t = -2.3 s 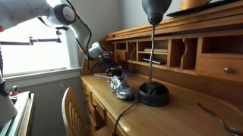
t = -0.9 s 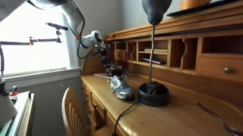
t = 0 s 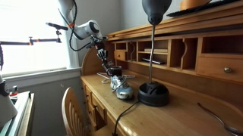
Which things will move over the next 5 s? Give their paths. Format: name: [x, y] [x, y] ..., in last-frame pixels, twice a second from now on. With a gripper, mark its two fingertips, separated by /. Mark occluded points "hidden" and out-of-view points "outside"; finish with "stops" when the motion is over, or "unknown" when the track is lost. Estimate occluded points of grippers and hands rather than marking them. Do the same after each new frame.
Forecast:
purple paperback book: [113, 71] [112, 73] [111, 75] [111, 77] [111, 77] [111, 77] [111, 77] [111, 77] [111, 77] [111, 77] [113, 77]
gripper: [107, 62]/[106, 63] [109, 64]/[107, 65] [107, 66]/[105, 66] [103, 69]/[102, 69] [106, 69]/[101, 69] [110, 69]/[103, 71] [112, 71]/[105, 73] [113, 73]/[107, 75] [113, 74]/[107, 77] [113, 75]/[109, 76] [111, 74]/[111, 75]

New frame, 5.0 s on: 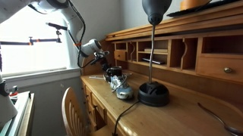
gripper: [111, 74]/[111, 75] [111, 74]/[110, 74] [108, 69]/[105, 71] [107, 72]/[104, 74] [109, 74]/[105, 77] [111, 76]/[107, 78] [112, 77]/[109, 79] [112, 76]/[110, 77] [112, 75]/[111, 76] [112, 69]/[110, 69] [110, 65]/[108, 66]

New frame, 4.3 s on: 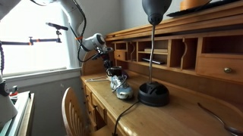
gripper: [112, 71]/[111, 72] [111, 65]/[109, 65] [110, 69]/[106, 70] [112, 72]/[107, 74] [114, 74]/[108, 76] [116, 73]/[111, 75] [116, 73]/[111, 75] [117, 72]/[111, 74] [117, 72]/[112, 75] stops

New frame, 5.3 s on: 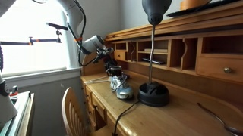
gripper: [118, 70]/[113, 74] [118, 71]/[113, 75] [116, 72]/[110, 76] [116, 73]/[111, 76] [117, 72]/[111, 76] [118, 71]/[112, 75] [118, 73]/[113, 76] [120, 74]/[115, 77] [120, 75]/[117, 76] [119, 74]/[119, 75] [118, 71]/[118, 71]

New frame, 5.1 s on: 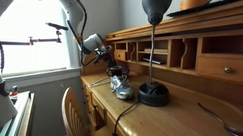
purple paperback book: [120, 72] [116, 69] [113, 68] [110, 67] [107, 60] [106, 57] [107, 56] [108, 55] [110, 54] [111, 54] [110, 52]
gripper: [117, 70]/[117, 70] [113, 62]/[113, 62] [111, 57]/[111, 57] [106, 53]/[106, 53] [104, 47]/[104, 47] [102, 43]/[102, 43] [103, 44]/[103, 44] [104, 42]/[104, 42] [105, 40]/[105, 40] [105, 40]/[105, 40] [103, 39]/[103, 39]

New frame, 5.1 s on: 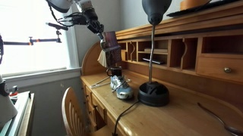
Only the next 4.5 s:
purple paperback book: [110, 52] [108, 52] [109, 53] [110, 54] [111, 56] [112, 57] [112, 59] [113, 60] [114, 62] [116, 63]
gripper: [103, 39]/[103, 39] [102, 39]/[102, 39] [104, 40]/[104, 40] [105, 42]/[105, 42] [106, 43]/[106, 43] [108, 44]/[108, 44] [110, 48]/[110, 48] [112, 50]/[112, 50] [114, 52]/[114, 52] [116, 54]/[116, 54]

